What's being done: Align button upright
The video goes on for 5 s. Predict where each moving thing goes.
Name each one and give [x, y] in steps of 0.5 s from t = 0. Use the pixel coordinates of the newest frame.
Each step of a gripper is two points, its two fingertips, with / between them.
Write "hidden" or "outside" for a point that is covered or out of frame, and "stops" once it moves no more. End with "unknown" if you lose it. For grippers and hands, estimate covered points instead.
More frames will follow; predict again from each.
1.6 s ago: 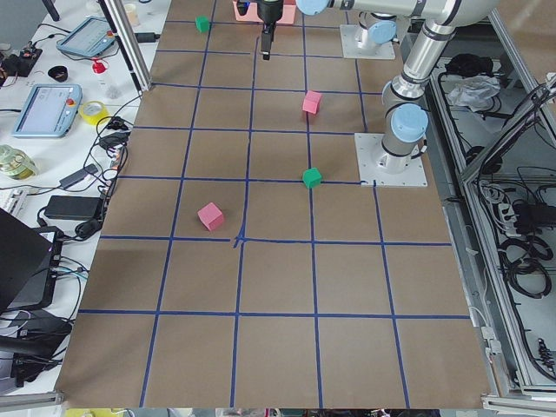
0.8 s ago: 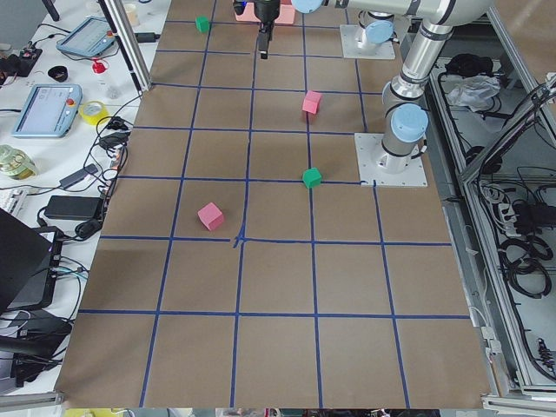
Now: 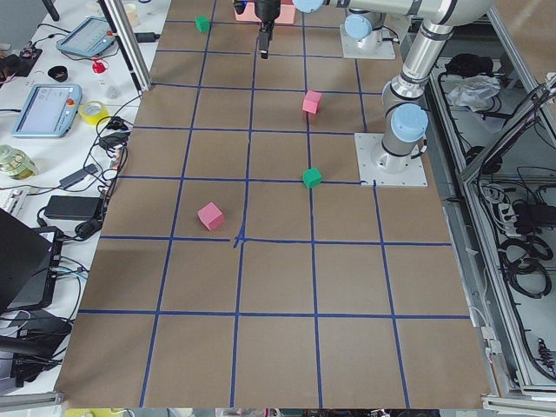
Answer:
robot's right gripper: outside outside [260, 1]/outside [261, 4]/outside [261, 6]/outside [263, 9]/outside [263, 9]/[266, 0] [265, 11]/[267, 3] [266, 12]/[268, 5] [267, 10]/[267, 6] [265, 6]/[265, 2]

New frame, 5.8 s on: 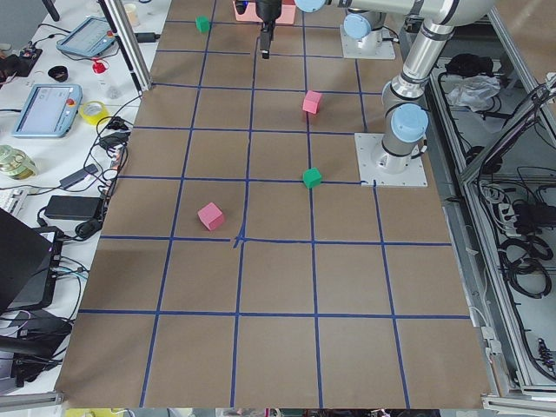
yellow-capped push button: hidden hidden hidden [247, 57] [250, 68] [253, 79] [256, 87] stops
robot's left gripper: [266, 60]/[270, 43] [266, 60]/[270, 43] [266, 60]/[270, 43] [266, 60]/[270, 43] [266, 60]/[270, 43] [266, 60]/[270, 43] [265, 60]/[269, 43] [263, 59]/[268, 43] [260, 60]/[266, 43] [259, 56]/[265, 39] [261, 49]/[267, 33]
robot's right gripper: outside outside [242, 29]/[243, 24] [245, 62]/[246, 56] [250, 81]/[251, 76] [251, 89]/[252, 84] [253, 91]/[254, 86] [255, 92]/[256, 85] [254, 82]/[254, 69] [258, 39]/[258, 26] [268, 1]/outside

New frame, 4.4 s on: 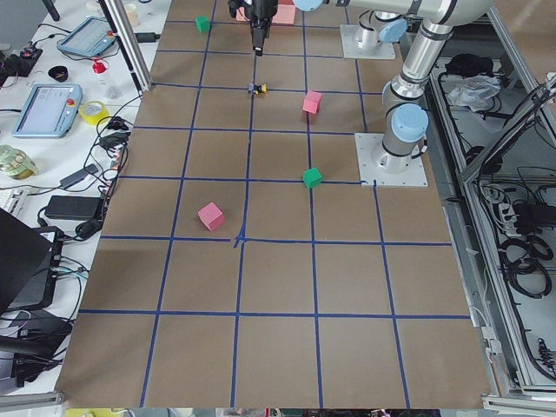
robot's left gripper: [259, 57]/[265, 41] [260, 49]/[266, 33] [266, 60]/[272, 44] [266, 77]/[270, 61] [258, 77]/[260, 62] [256, 78]/[258, 62] [261, 80]/[260, 65] [262, 89]/[261, 75] [265, 93]/[265, 80] [263, 94]/[264, 82] [262, 95]/[263, 85]
robot's right gripper: [256, 51]/[255, 38] [267, 7]/outside outside outside outside stops

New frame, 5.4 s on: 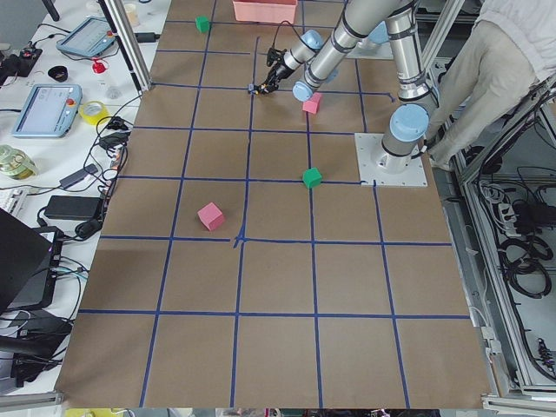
yellow-capped push button: [257, 89] [255, 83] [253, 77] [251, 73] hidden hidden hidden hidden [253, 81] stops
robot's left gripper: [262, 94]/[263, 88] [253, 91]/[254, 85] [252, 81]/[251, 75] [259, 70]/[255, 63] [254, 70]/[247, 65] [258, 74]/[250, 69] [259, 77]/[252, 73] [259, 80]/[245, 69] [255, 67]/[242, 52] [267, 54]/[262, 35] [271, 51]/[274, 36]

